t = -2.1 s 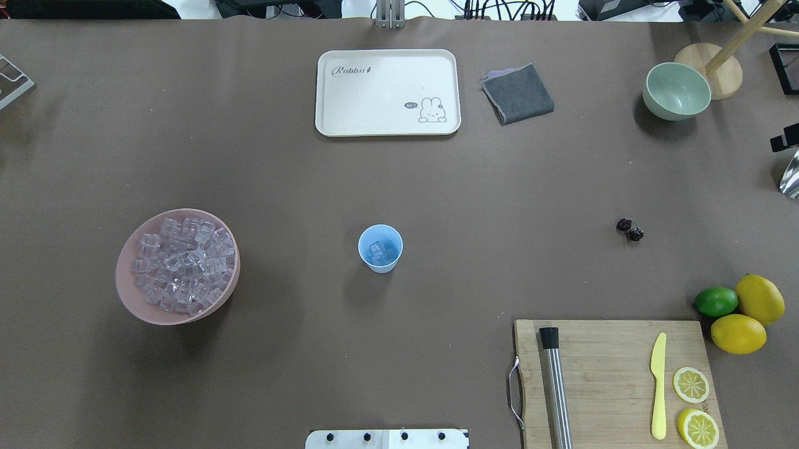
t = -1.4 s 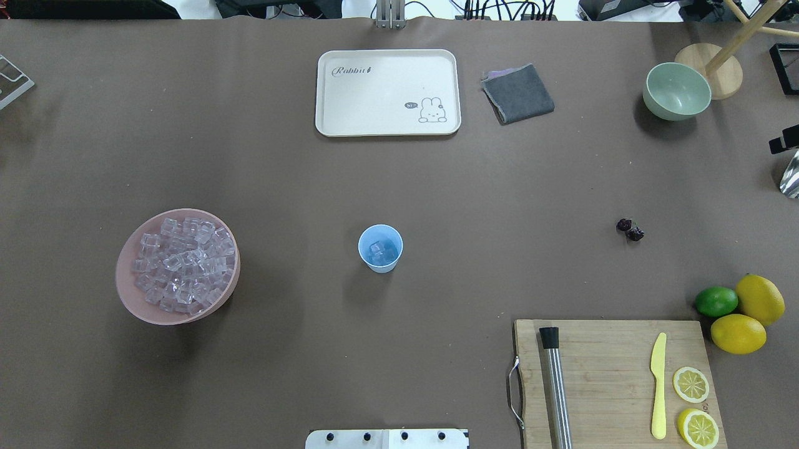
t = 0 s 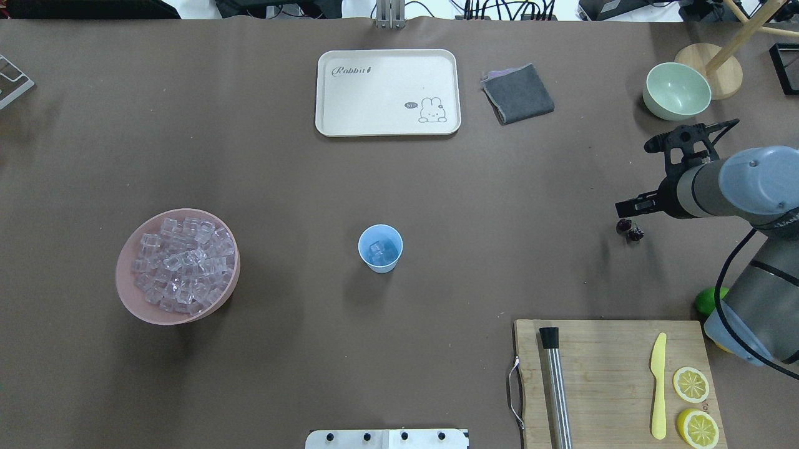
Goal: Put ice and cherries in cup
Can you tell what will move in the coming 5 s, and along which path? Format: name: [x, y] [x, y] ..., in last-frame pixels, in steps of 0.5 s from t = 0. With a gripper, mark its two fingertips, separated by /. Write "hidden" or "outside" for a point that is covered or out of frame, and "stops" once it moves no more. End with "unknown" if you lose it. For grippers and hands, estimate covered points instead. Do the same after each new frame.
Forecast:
pair of dark cherries: [629, 229] [629, 229] [629, 229] [629, 229] [621, 224] [564, 203] [494, 195] [446, 210] [399, 226] [379, 237] [377, 245]
robot's right gripper: [617, 212]/[661, 200] [614, 225]/[650, 213] [620, 223]/[639, 217] [619, 224]/[637, 218] [623, 220]/[624, 220] [575, 191]/[575, 191] [470, 185]/[471, 185] [398, 216]/[399, 216] [392, 230]/[392, 230] [391, 234]/[393, 234] [376, 236]/[411, 244]

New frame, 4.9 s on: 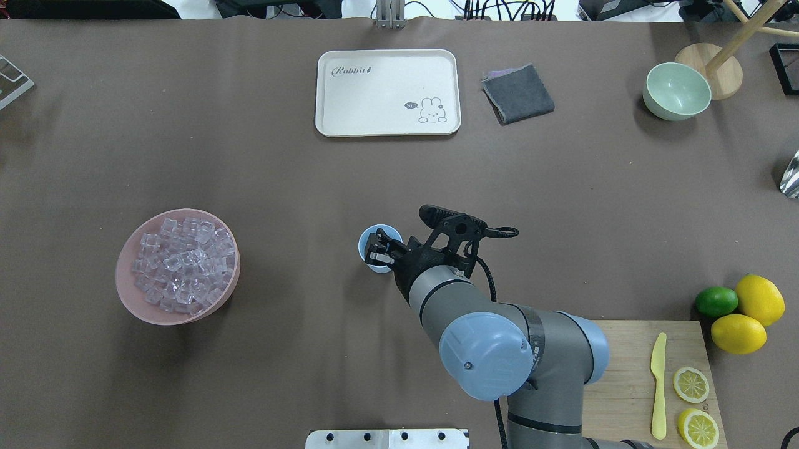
robot's right gripper: [378, 235]/[407, 242] [381, 239]/[430, 247] [452, 204]/[505, 204] [612, 170]/[668, 157] [758, 176]/outside outside outside outside outside outside outside

